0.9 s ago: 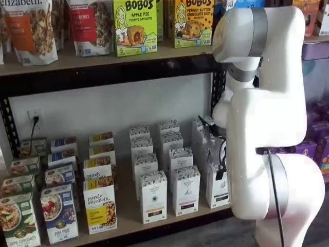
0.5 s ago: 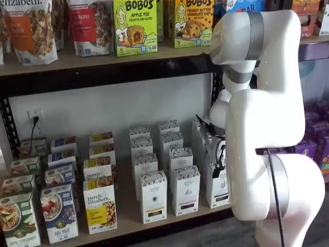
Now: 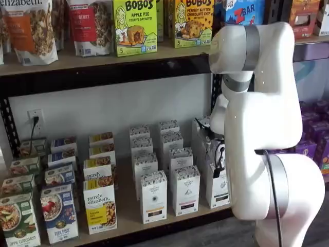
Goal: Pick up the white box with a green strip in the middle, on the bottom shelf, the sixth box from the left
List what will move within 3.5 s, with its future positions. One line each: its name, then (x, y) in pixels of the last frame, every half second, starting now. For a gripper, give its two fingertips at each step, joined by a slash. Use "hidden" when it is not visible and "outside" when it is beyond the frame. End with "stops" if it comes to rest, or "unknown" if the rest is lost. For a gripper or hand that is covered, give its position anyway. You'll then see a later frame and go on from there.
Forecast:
robot gripper: (213, 178)/(226, 174) (214, 178)/(227, 174) (217, 181)/(221, 166) (219, 182)/(217, 162) (220, 182)/(216, 162) (219, 181)/(216, 168) (219, 182)/(216, 174) (221, 186)/(218, 178)

